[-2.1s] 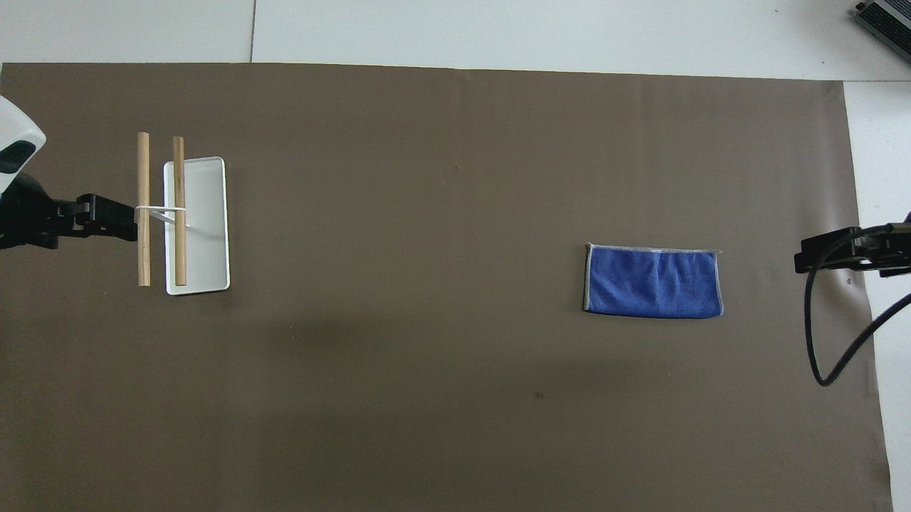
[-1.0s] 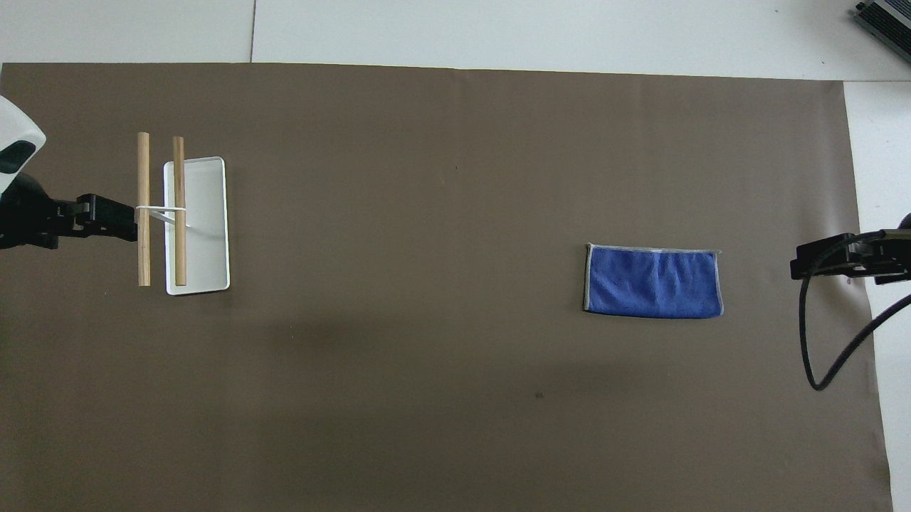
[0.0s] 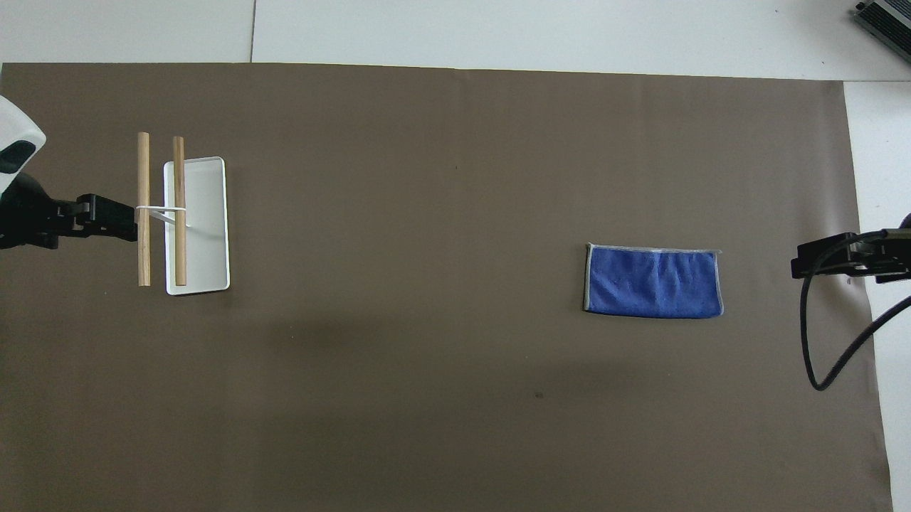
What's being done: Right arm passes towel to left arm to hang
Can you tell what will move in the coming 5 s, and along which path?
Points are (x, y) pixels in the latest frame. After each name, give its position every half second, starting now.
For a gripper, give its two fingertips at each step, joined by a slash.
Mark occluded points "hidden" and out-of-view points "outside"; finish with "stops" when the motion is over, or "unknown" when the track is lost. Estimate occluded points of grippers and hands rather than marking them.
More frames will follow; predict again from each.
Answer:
blue towel: (653, 282) (653, 282) (653, 282) (653, 282) (653, 282) (653, 282) (652, 280) (647, 271) (637, 248) (609, 227) (568, 210)
robot's right gripper: (877, 274)/(798, 269) (871, 266)/(793, 262) (794, 255)/(730, 252) (729, 266)/(676, 269) (701, 275)/(652, 278) (692, 287)/(645, 292) (672, 287)/(657, 288) (665, 278)/(662, 278) (653, 255)/(649, 254) (626, 224)/(622, 222) (581, 202)/(579, 198)

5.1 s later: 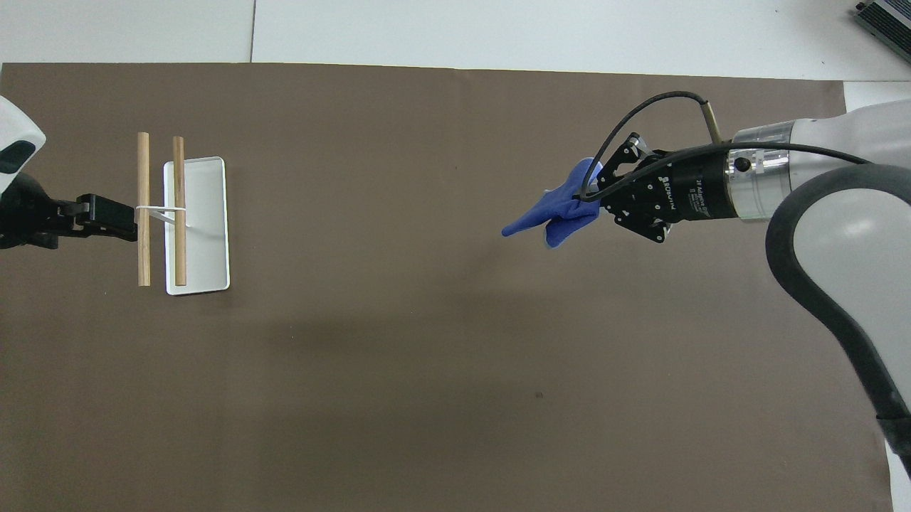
blue towel: (562, 208) (478, 184) (421, 182) (408, 181) (394, 172) (383, 170) (376, 175) (379, 174) (320, 171) (279, 171) (190, 173)
robot's left gripper: (130, 233)/(55, 241) (142, 233)/(67, 240) (240, 189)/(180, 226) (288, 135)/(263, 197) (322, 132)/(317, 198) (347, 122)/(349, 188) (344, 126)/(344, 174) (343, 148)/(343, 149) (316, 138)/(316, 139) (235, 120)/(235, 121) (143, 133)/(143, 135)
robot's right gripper: (574, 199)/(572, 194) (501, 170)/(500, 165) (434, 179)/(434, 174) (434, 179)/(434, 174) (424, 161)/(425, 156) (400, 173)/(401, 168) (399, 174)/(401, 169) (400, 175)/(402, 170) (400, 183)/(405, 162) (466, 203)/(461, 145) (541, 202)/(503, 169)

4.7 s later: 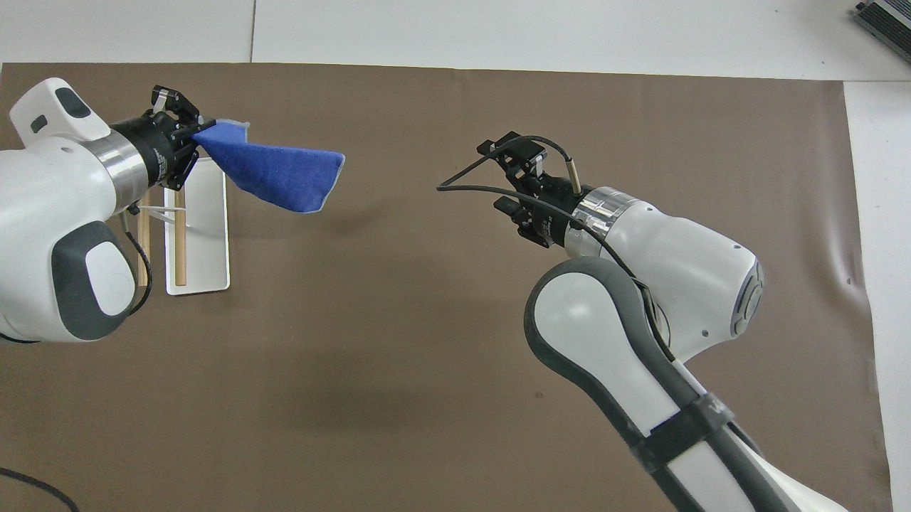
blue towel: (276, 171) (167, 173) (143, 171) (144, 172) (151, 174) (162, 180) (166, 183) (167, 180) (170, 178) stops
robot's left gripper: (205, 121)/(205, 123) (118, 139)/(118, 140) (62, 148)/(61, 150) (51, 154)/(50, 155) (77, 156)/(76, 157) (109, 169)/(109, 170) (107, 174)/(106, 175) (115, 182)/(115, 183) (119, 175)/(112, 186) (99, 133)/(72, 179) (73, 114)/(42, 164)
robot's right gripper: (498, 199)/(482, 148) (571, 208)/(525, 186) (668, 207)/(607, 193) (762, 215)/(693, 195) (856, 227)/(779, 209) (891, 257)/(810, 239) (881, 269)/(801, 253) (880, 271)/(799, 256) (881, 269)/(800, 259) (885, 269)/(804, 259) (872, 266)/(793, 256)

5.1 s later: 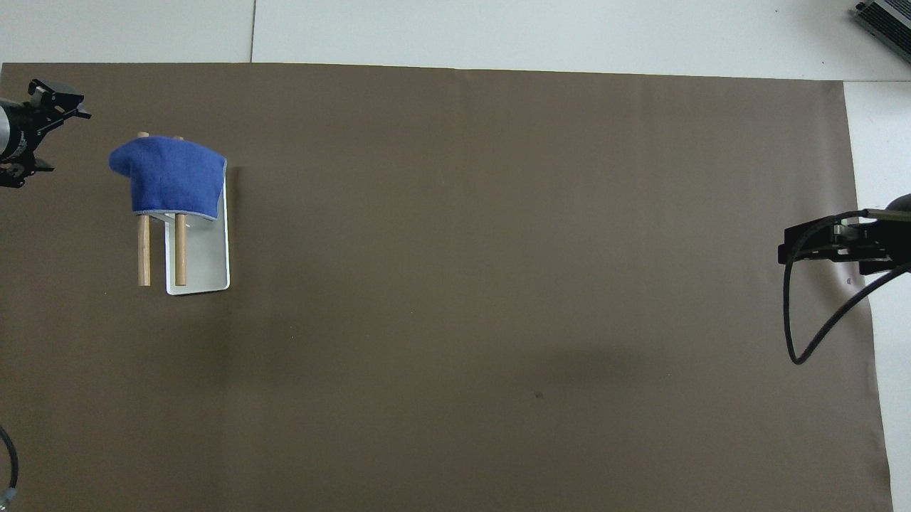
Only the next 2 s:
robot's left gripper: (81, 115)/(47, 164) (138, 170)/(76, 202) (74, 205)/outside (69, 207)/outside (71, 208)/outside

